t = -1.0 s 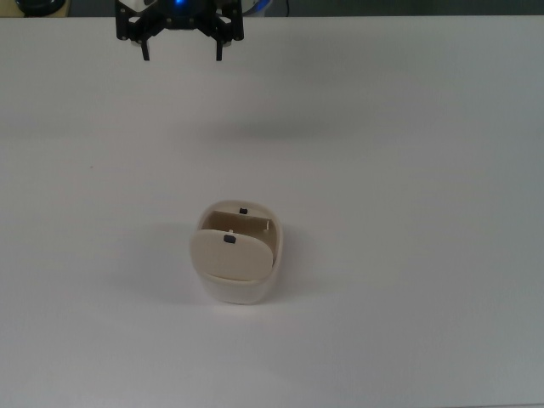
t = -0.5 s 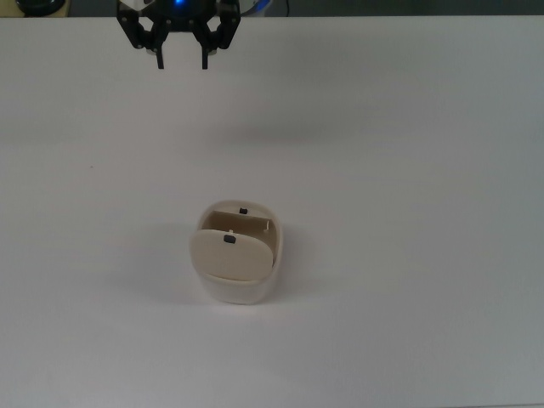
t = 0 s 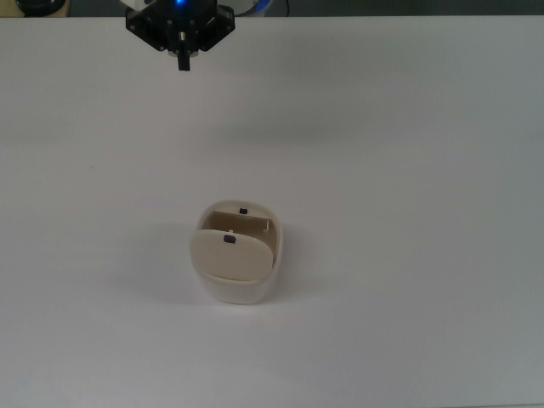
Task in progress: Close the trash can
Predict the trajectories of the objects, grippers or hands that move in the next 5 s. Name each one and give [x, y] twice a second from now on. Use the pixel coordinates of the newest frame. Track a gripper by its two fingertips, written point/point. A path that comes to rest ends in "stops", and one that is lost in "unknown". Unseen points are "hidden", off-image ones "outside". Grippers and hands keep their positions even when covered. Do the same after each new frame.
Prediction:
beige trash can lid: [231, 255] [231, 255] [231, 255] [231, 255] [235, 243] [237, 242] stops
gripper: [185, 69]/[187, 69] [197, 119]/[197, 119] [199, 234]/[200, 234] [209, 245]/[209, 245] [222, 228]/[223, 228] [247, 226]/[248, 226] [244, 219]/[244, 219] [220, 127]/[221, 127] [196, 88]/[205, 88] [168, 86]/[215, 85] [164, 79]/[229, 77]

